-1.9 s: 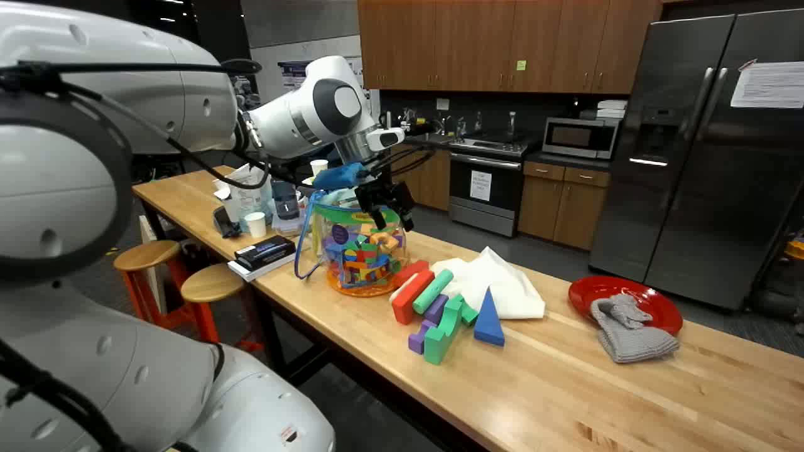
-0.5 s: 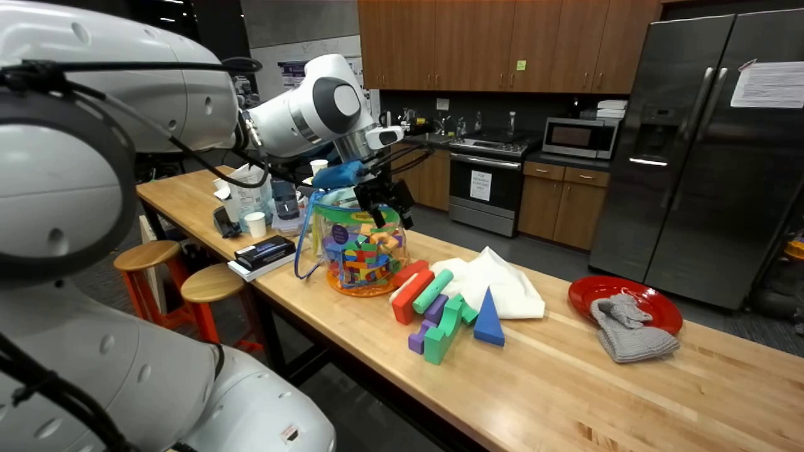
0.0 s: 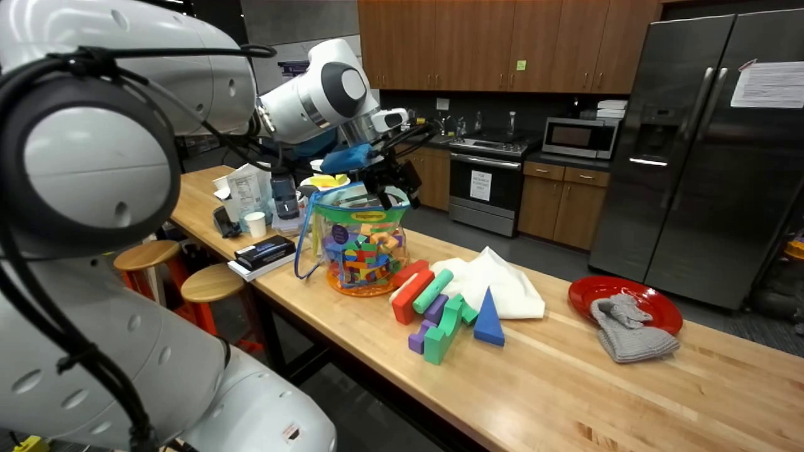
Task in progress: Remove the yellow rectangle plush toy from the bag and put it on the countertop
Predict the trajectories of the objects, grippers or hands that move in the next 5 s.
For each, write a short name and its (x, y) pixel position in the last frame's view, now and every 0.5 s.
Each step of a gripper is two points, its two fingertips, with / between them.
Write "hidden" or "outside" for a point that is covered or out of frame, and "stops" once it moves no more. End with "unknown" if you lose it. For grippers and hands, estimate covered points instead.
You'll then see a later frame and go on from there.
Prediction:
gripper: (417, 209)/(391, 210) (414, 183)/(388, 185) (397, 169)/(371, 172) (379, 171)/(354, 175) (371, 186)/(346, 190) (369, 202)/(344, 206) (368, 213)/(343, 216) (371, 219)/(347, 222) (372, 221)/(348, 223) (363, 227)/(340, 230) (368, 228)/(345, 230)

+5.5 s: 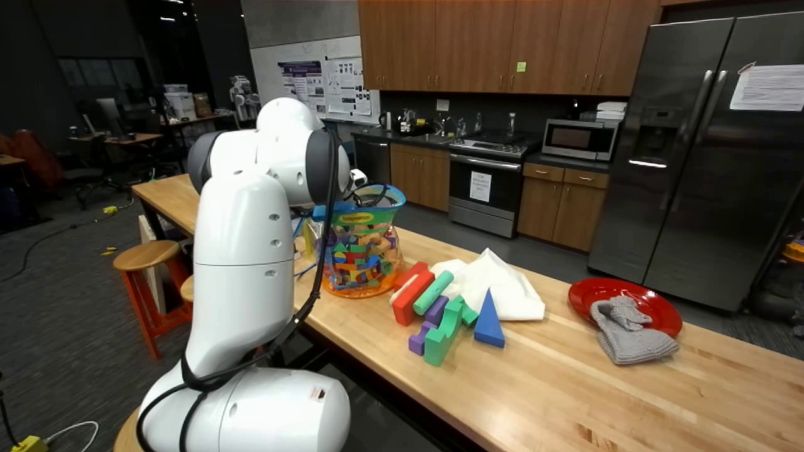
yellow-orange rectangular block: (364, 239) (364, 241) (363, 243) (365, 243) (369, 243) (372, 237) (376, 219) (379, 199) (392, 183) (421, 175) (448, 181)
gripper: (372, 229)/(350, 229) (370, 236)/(347, 234) (372, 238)/(353, 237) (370, 238)/(355, 237) (373, 235)/(360, 235) (377, 229)/(369, 229) (384, 214)/(376, 215) (385, 198)/(377, 199) (395, 186)/(387, 187) (425, 175)/(416, 176) (452, 182)/(444, 183)

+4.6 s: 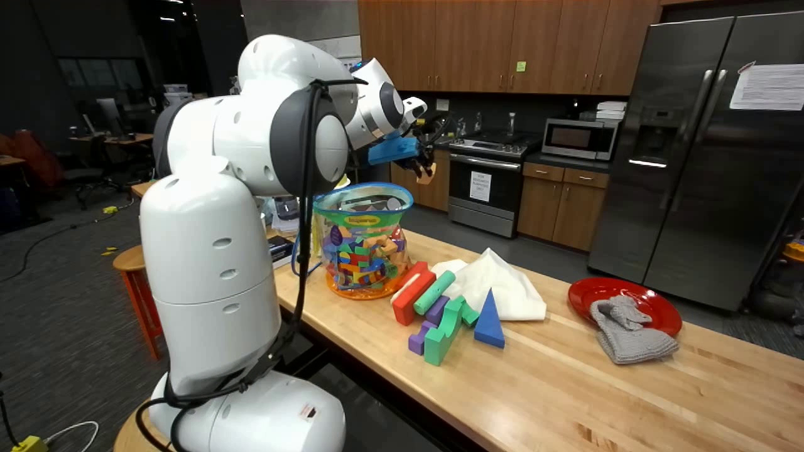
yellow-orange rectangular block: (427, 173) (453, 183) (473, 195) (487, 218) (500, 241) (520, 272) (523, 301) (523, 320) (524, 339) (541, 351) (555, 355)
gripper: (431, 174)/(422, 176) (457, 184)/(448, 185) (476, 198)/(467, 198) (492, 215)/(483, 215) (498, 245)/(489, 242) (518, 278)/(508, 273) (520, 309)/(509, 303) (506, 336)/(496, 330) (516, 352)/(506, 345) (540, 365)/(529, 357) (557, 369)/(546, 361)

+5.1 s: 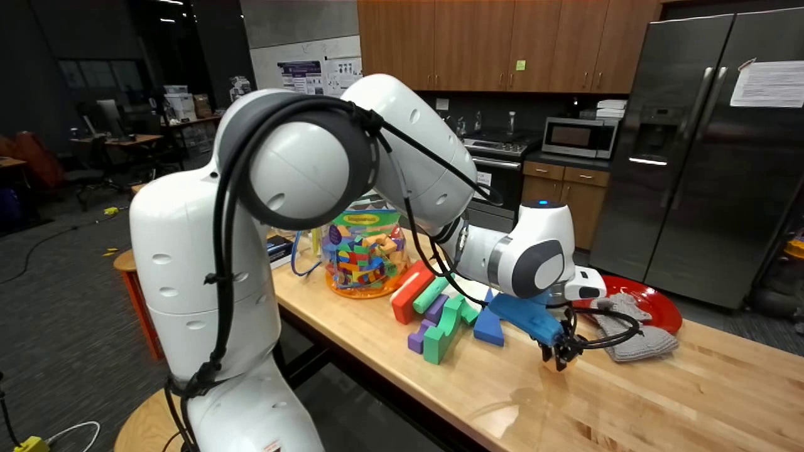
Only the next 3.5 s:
yellow-orange rectangular block: (558, 355) (565, 358) (568, 365) (567, 380) stops
gripper: (561, 368)/(549, 361) (568, 369)/(556, 361) (574, 371)/(552, 358) (574, 371)/(552, 358) (574, 371)/(552, 358) (574, 371)/(552, 358) (574, 371)/(552, 358) (581, 374)/(550, 354)

